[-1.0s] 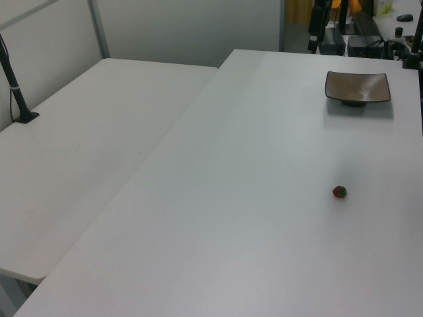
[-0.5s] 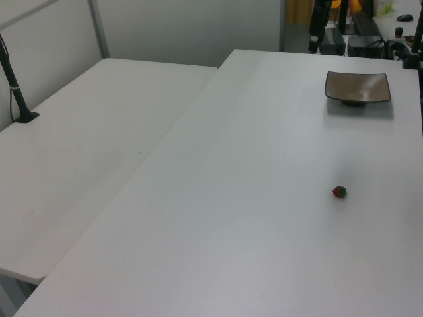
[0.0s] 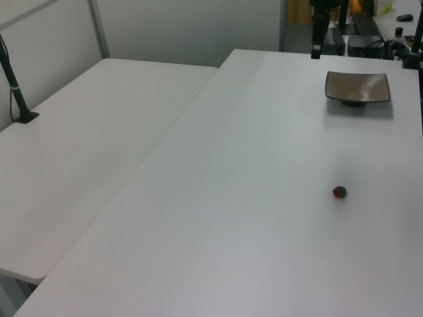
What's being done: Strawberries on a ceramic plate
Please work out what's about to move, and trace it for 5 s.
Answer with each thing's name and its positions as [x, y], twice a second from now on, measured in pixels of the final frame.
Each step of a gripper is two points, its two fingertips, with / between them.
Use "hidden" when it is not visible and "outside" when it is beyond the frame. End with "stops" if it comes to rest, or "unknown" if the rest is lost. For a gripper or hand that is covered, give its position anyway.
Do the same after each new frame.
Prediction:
red strawberry: [340, 192] [340, 192] [340, 192] [340, 192] [340, 192] [340, 192] [340, 192] [340, 192] [340, 192] [339, 189] [332, 165]
gripper: [319, 49]/[316, 59] [319, 56]/[322, 68] [315, 81]/[323, 96] [326, 116]/[336, 134] [328, 145]/[337, 165] [334, 164]/[342, 184] [332, 172]/[340, 193] [333, 178]/[341, 196] [335, 185]/[341, 197] [336, 187]/[340, 195] [329, 165]/[332, 172]

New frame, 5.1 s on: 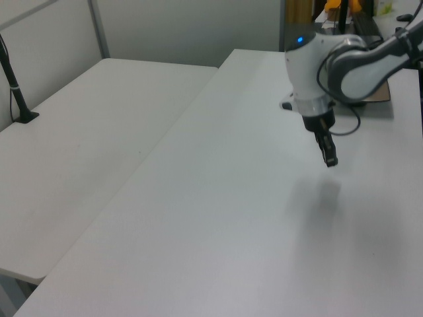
red strawberry: [330, 160] [333, 128] [343, 93] [347, 78] [347, 78] [350, 82] [351, 87] [351, 90] [359, 89] stops
gripper: [328, 160]/[331, 166] [329, 128]/[333, 133] [341, 93]/[344, 97] [344, 78]/[346, 82] [345, 78]/[346, 83] [350, 78]/[351, 83] [350, 84]/[351, 90] [352, 74]/[353, 88] [353, 53]/[356, 62] [342, 34]/[340, 43] [328, 36]/[323, 45]

